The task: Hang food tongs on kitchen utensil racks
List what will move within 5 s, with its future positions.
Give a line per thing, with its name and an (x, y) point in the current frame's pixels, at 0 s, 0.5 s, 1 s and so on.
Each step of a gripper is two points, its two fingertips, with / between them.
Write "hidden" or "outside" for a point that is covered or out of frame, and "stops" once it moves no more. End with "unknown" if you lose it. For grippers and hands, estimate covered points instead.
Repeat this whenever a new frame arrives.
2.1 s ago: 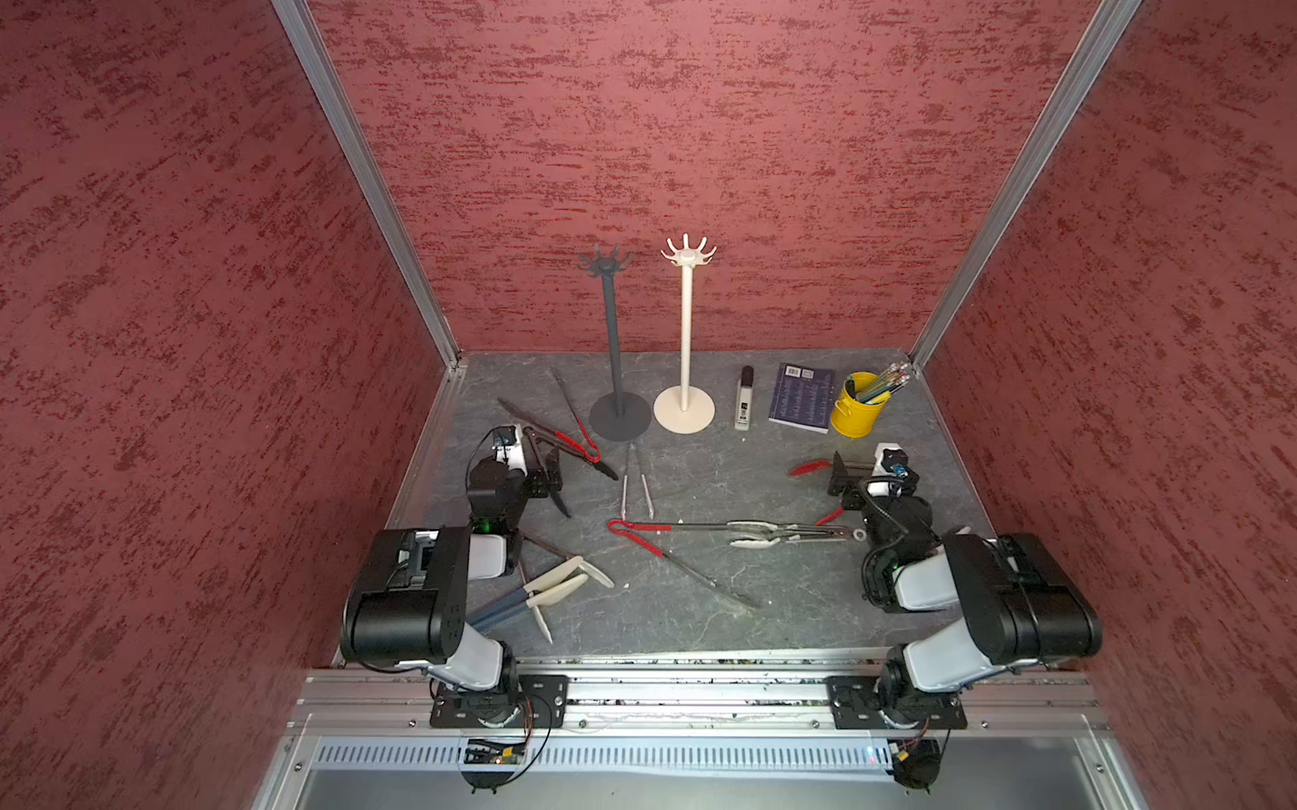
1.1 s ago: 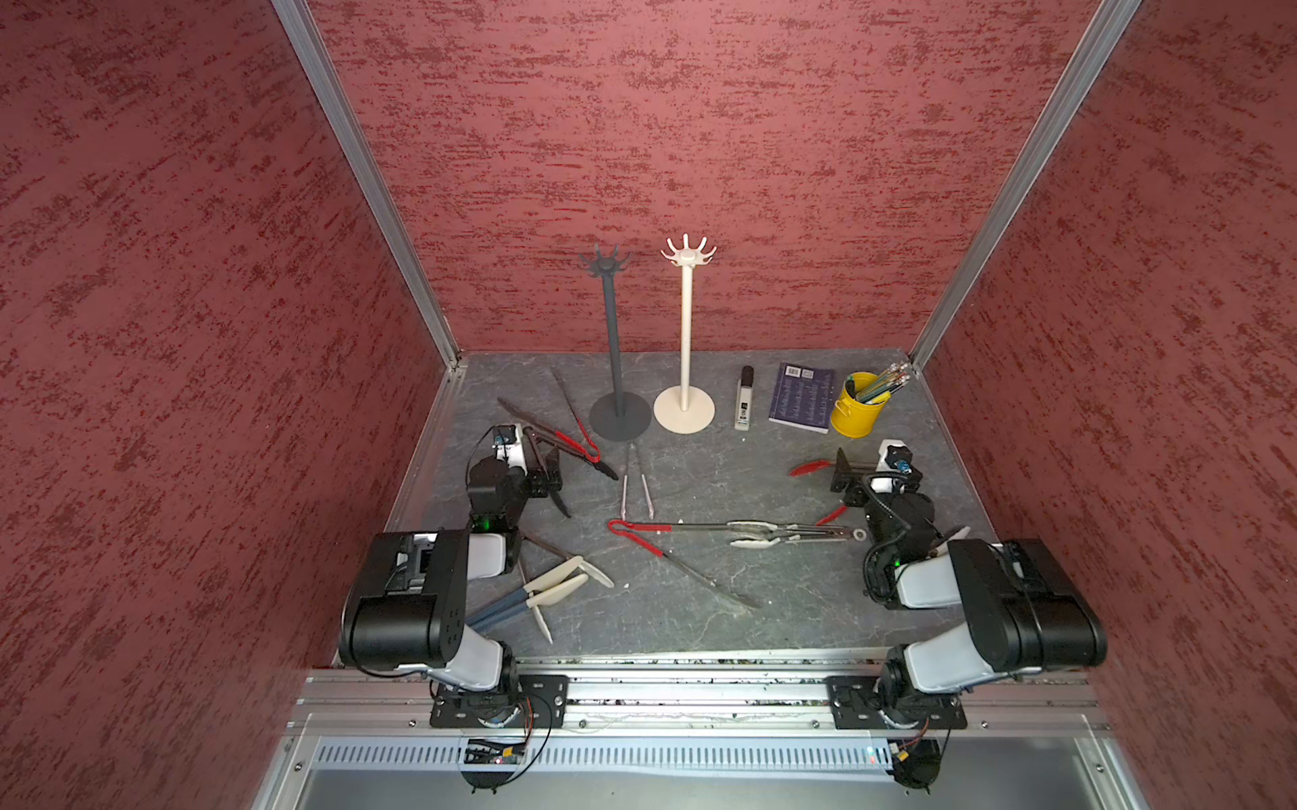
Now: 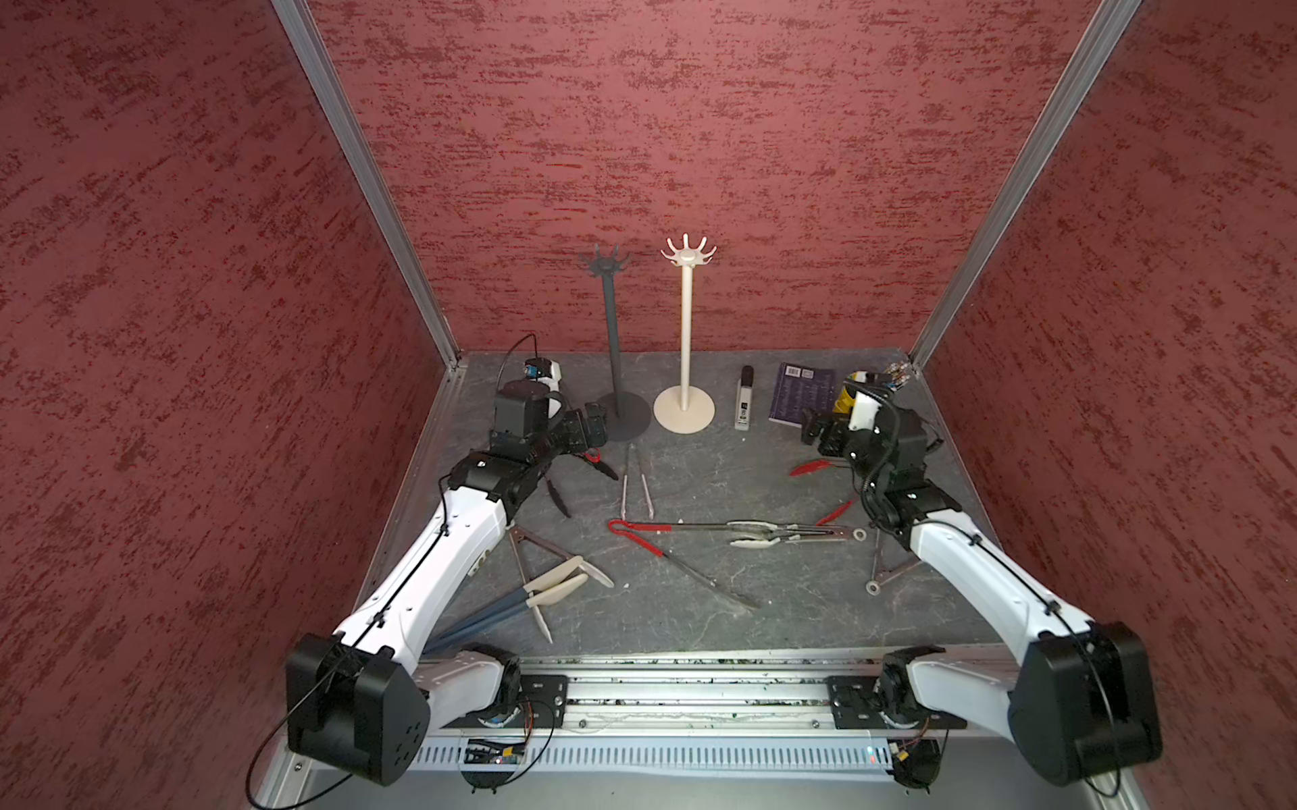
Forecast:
cream utensil rack: (685, 348) (685, 348) (685, 348) (685, 348) (685, 348) (685, 347) (690, 352) (704, 373) (718, 391) (732, 398) (744, 393)
robot's left gripper: (557, 417)/(605, 411) (560, 419)/(606, 413) (555, 412)/(600, 406) (546, 415)/(591, 409) (542, 423)/(587, 416) (541, 426)/(586, 418) (545, 425)/(588, 416) (559, 426)/(600, 417) (573, 428)/(615, 422) (583, 432)/(626, 427) (581, 434)/(625, 429)
robot's right gripper: (801, 405)/(847, 410) (721, 360)/(758, 361) (691, 325)/(720, 325) (680, 318)/(705, 316) (680, 316)/(695, 313) (683, 305)/(693, 304) (684, 314)/(693, 312) (691, 339)/(700, 336) (715, 351)/(725, 348) (728, 359)/(738, 357) (745, 355)/(755, 353)

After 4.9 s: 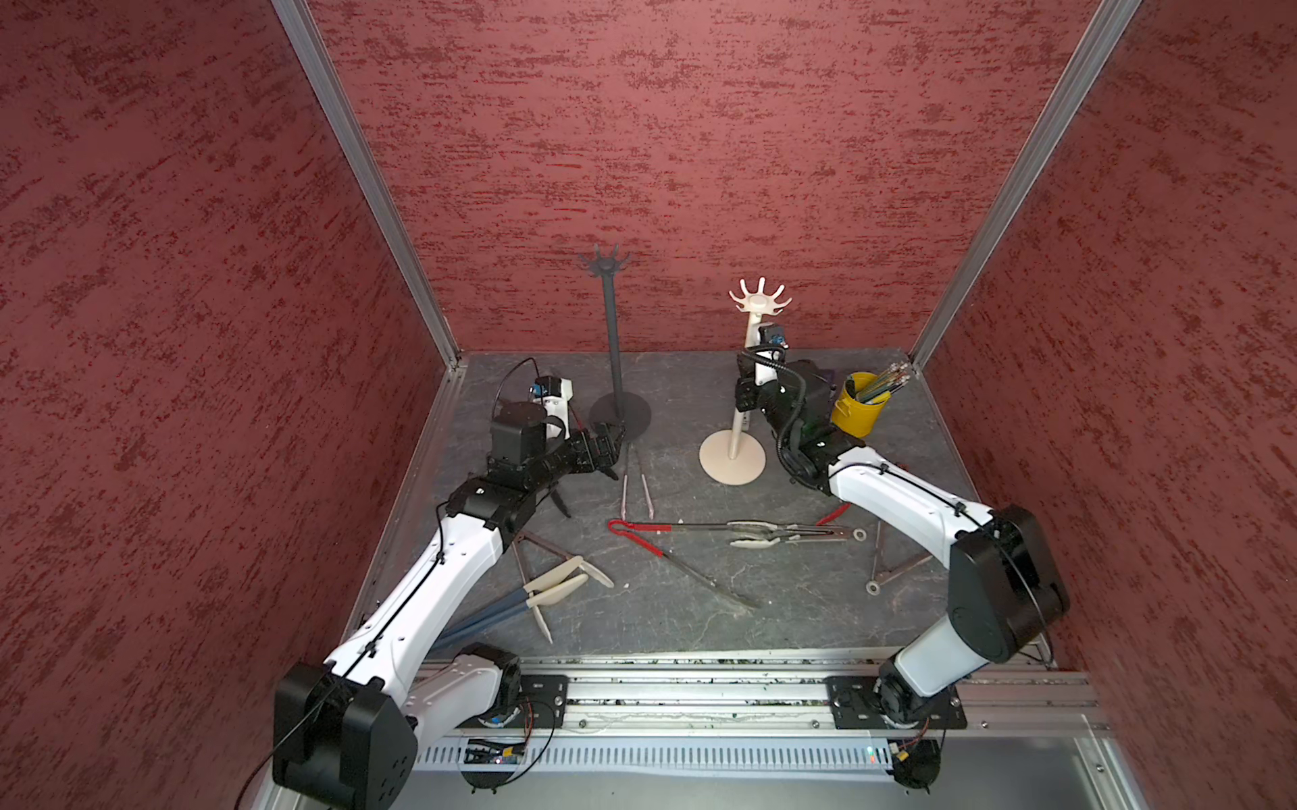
robot's left gripper: (581, 432)/(625, 428) (581, 435)/(625, 431) (585, 436)/(629, 432) (594, 435)/(637, 430) (611, 438)/(656, 435) (619, 453)/(667, 453) (634, 468)/(679, 473) (632, 473)/(675, 484) (627, 471)/(671, 483) (619, 471)/(663, 482) (616, 469)/(660, 479)
robot's right gripper: (743, 355)/(753, 353) (749, 355)/(759, 353) (746, 347)/(773, 345) (747, 349)/(795, 347) (760, 387)/(809, 384) (776, 434)/(822, 444) (801, 459)/(842, 485) (822, 473)/(856, 501) (831, 485)/(857, 506) (835, 492)/(856, 510) (838, 495)/(857, 511)

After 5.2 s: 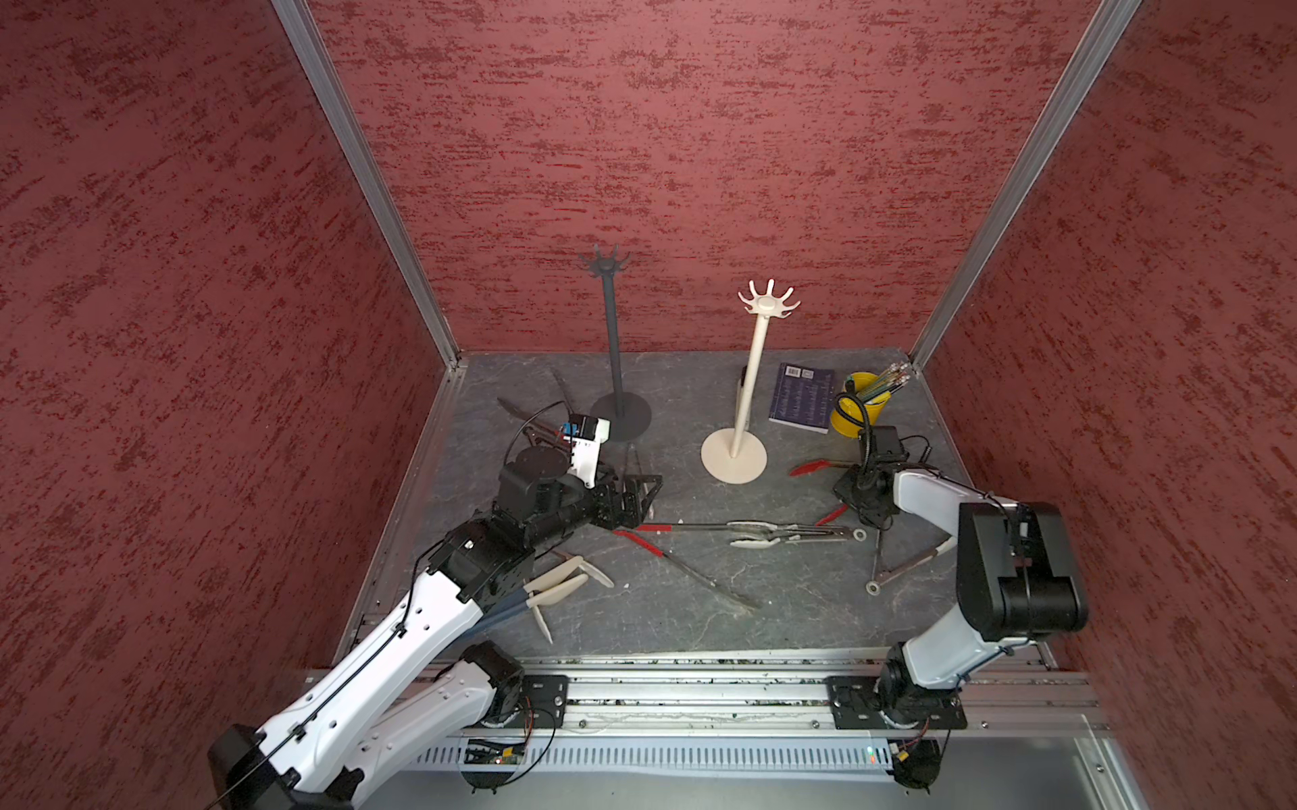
red-tipped tongs: (845, 482) (845, 482) (845, 481) (845, 479) (848, 468) (852, 450) (856, 433) (844, 407) (820, 403) (802, 400) (795, 398)
robot's right gripper: (843, 491)/(862, 508) (849, 486)/(865, 499) (852, 487)/(863, 496) (854, 490)/(858, 493) (857, 482)/(861, 485) (863, 465)/(867, 467) (871, 444)/(875, 446) (863, 401)/(868, 401) (834, 389)/(838, 386) (804, 390)/(808, 386) (802, 381)/(805, 378)

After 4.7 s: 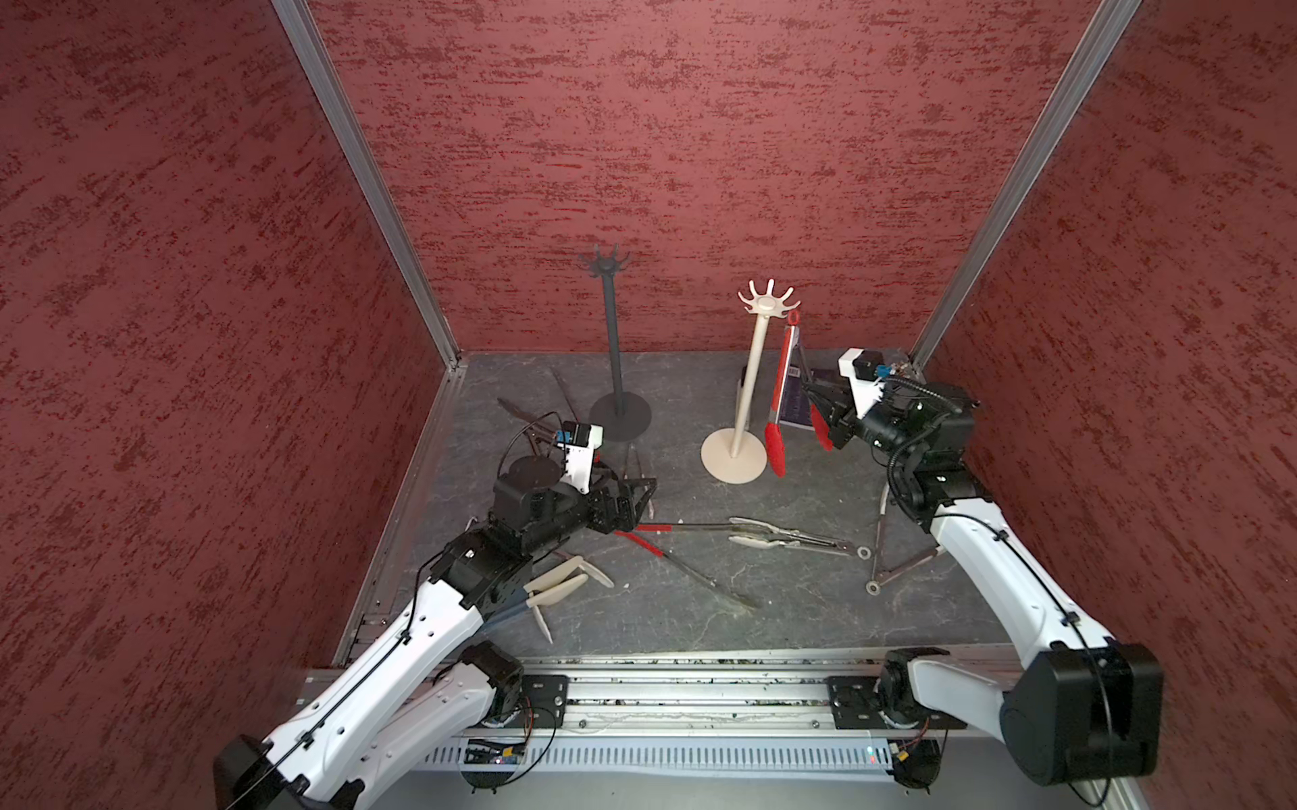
red-tipped tongs: (796, 399) (794, 398) (783, 389) (762, 372) (774, 391) (776, 390) (772, 388) (768, 385) (779, 391) (766, 381) (759, 376)
robot's right gripper: (803, 384)/(807, 380) (801, 383)/(804, 380) (798, 386)/(802, 383) (794, 390)/(821, 374) (802, 400)/(832, 396) (815, 443)/(846, 454) (828, 497)/(860, 520) (866, 513)/(895, 539) (878, 521)/(892, 534) (882, 523)/(888, 529) (889, 508)/(893, 512)

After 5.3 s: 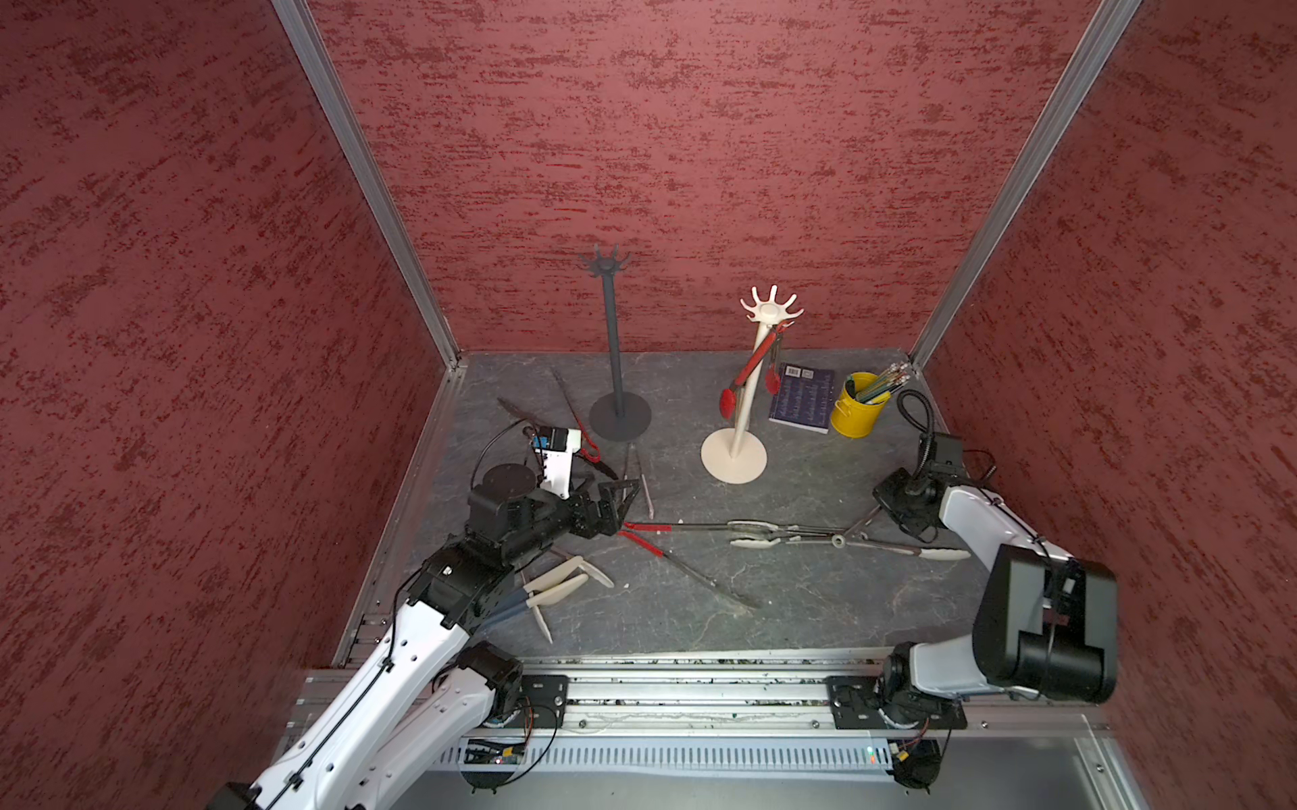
robot's right gripper: (884, 501)/(887, 504) (906, 488)/(907, 491) (917, 516)/(917, 520) (929, 504)/(923, 528) (922, 477)/(935, 508) (895, 474)/(924, 489) (868, 497)/(894, 496) (864, 538)/(886, 531) (873, 545)/(891, 538) stops

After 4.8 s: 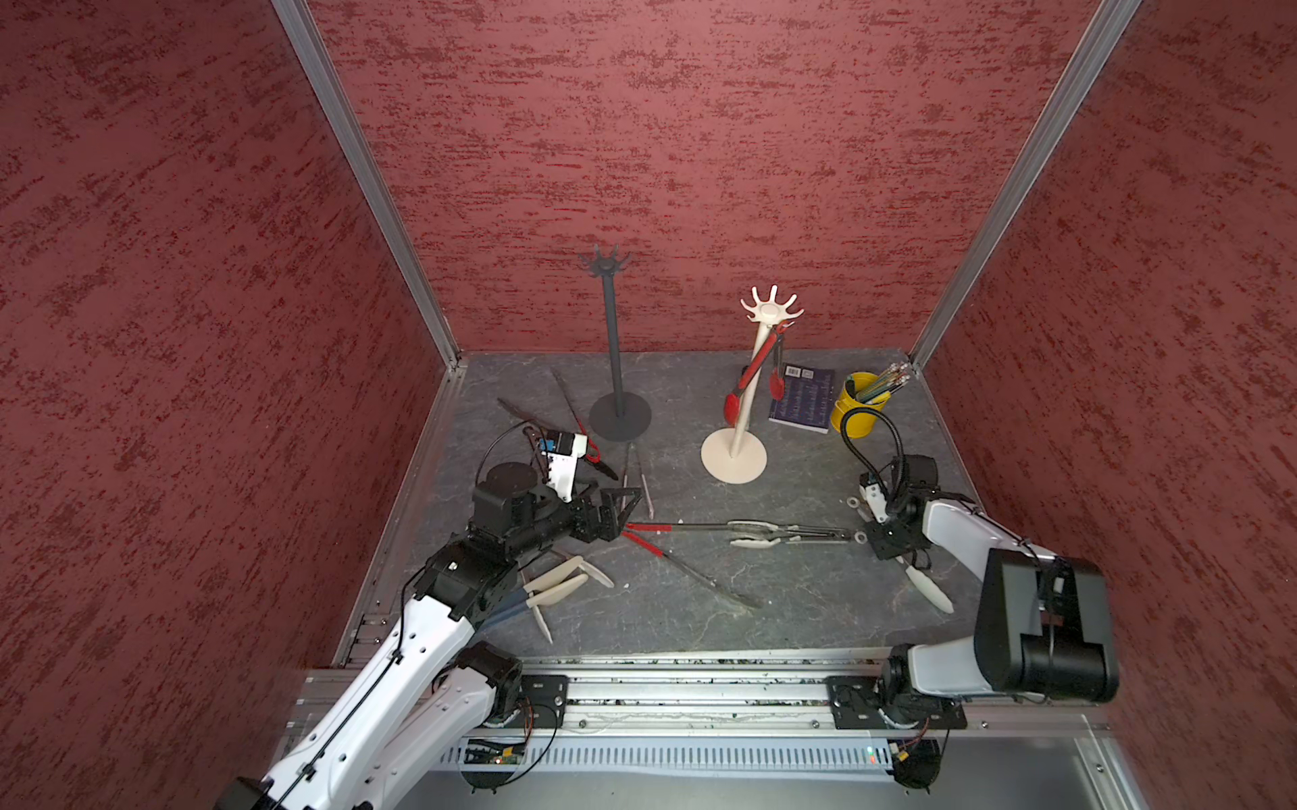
white-tipped tongs: (910, 539) (908, 540) (907, 518) (902, 467) (883, 421) (866, 380) (852, 374) (835, 373) (825, 377) stops
robot's right gripper: (880, 545)/(891, 541) (882, 543)/(887, 541) (883, 514)/(888, 513) (877, 452)/(881, 451) (859, 406)/(864, 405) (851, 365)/(855, 363) (840, 355)/(842, 353) (821, 355)/(822, 353) (810, 365)/(810, 363) stops

